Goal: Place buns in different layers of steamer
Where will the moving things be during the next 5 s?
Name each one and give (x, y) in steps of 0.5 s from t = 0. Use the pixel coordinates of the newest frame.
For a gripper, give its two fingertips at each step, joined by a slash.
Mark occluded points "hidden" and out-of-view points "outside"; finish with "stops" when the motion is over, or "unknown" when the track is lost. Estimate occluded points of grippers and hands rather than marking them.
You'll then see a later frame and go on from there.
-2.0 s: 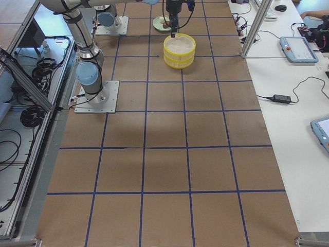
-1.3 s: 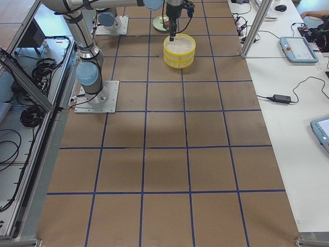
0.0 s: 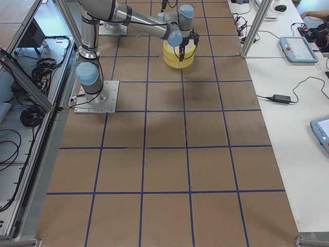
yellow steamer layer: (179, 48) (182, 46) (186, 45) (183, 39) (181, 40) (179, 41) (178, 42) (178, 43) (179, 43) (181, 44) (182, 45)
robot's left gripper: (162, 4)/(161, 11) (163, 10)/(162, 16) (161, 14)/(161, 19) (163, 16)/(163, 17) (175, 8)/(175, 8) (180, 25)/(180, 26) (180, 42)/(181, 43) (181, 34)/(182, 40) (175, 15)/(175, 23) (167, 17)/(167, 24) (166, 19)/(167, 25)
robot's right gripper: (180, 56)/(181, 61) (181, 58)/(181, 58) (186, 54)/(186, 55) (183, 52)/(183, 53) (182, 51)/(182, 52) (179, 53)/(179, 54) (178, 54)/(178, 55) (177, 54)/(177, 55) (185, 53)/(185, 54) (184, 50)/(184, 51) (182, 54)/(182, 54)

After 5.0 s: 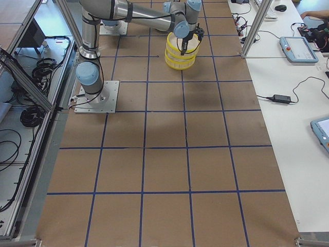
brown bun: hidden hidden hidden hidden hidden hidden hidden (180, 32) (181, 35) (183, 39) (184, 44)
robot's left gripper: (166, 19)/(167, 25) (172, 20)/(172, 21) (178, 8)/(178, 9) (180, 7)/(181, 8) (182, 12)/(183, 12) (182, 15)/(183, 15) (182, 18)/(182, 19) (181, 31)/(182, 32) (180, 29)/(184, 33) (182, 26)/(185, 30) (180, 3)/(181, 9)
robot's right gripper: (182, 54)/(182, 54) (183, 56)/(183, 57) (182, 57)/(182, 58) (181, 56)/(181, 57) (180, 57)/(180, 58) (179, 58)/(179, 59) (181, 53)/(180, 60) (187, 45)/(187, 55) (184, 25)/(184, 36) (179, 27)/(180, 38) (179, 28)/(180, 39)

